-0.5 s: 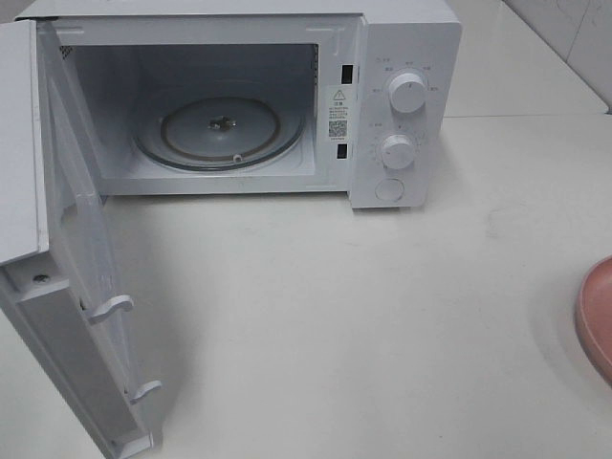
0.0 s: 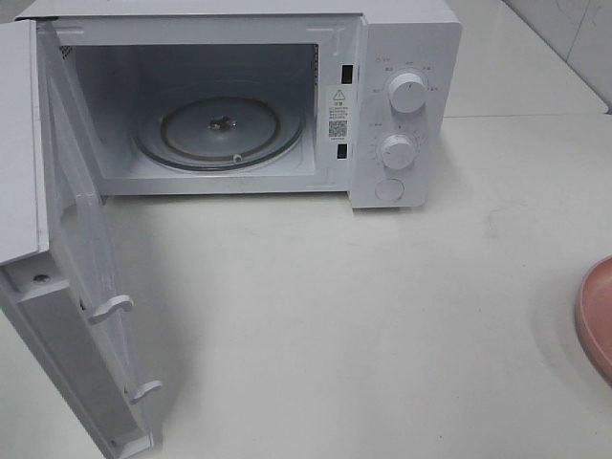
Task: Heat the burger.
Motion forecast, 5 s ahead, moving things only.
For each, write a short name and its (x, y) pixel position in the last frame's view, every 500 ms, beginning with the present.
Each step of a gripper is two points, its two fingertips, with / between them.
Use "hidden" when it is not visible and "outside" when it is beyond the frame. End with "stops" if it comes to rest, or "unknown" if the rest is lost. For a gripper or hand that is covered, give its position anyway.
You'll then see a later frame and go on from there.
white microwave door: (69, 228) (69, 228) (69, 228) (69, 228) (75, 225) (99, 213) (143, 186) (192, 144) (198, 124) (199, 122) (199, 118)
black robot gripper: outside outside outside outside outside outside (128, 238)/(127, 227) (208, 192)/(207, 181) (255, 149)/(254, 137) (288, 131)/(287, 120) (324, 140)/(324, 129)

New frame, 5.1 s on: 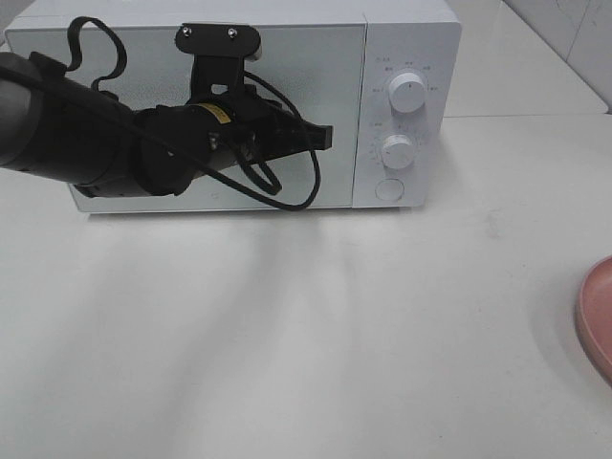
black robot gripper: (331, 142)/(331, 131) (319, 184)/(322, 173) (308, 226)/(314, 214) (275, 266)/(284, 254) (160, 296)/(172, 284) outside outside outside outside outside outside

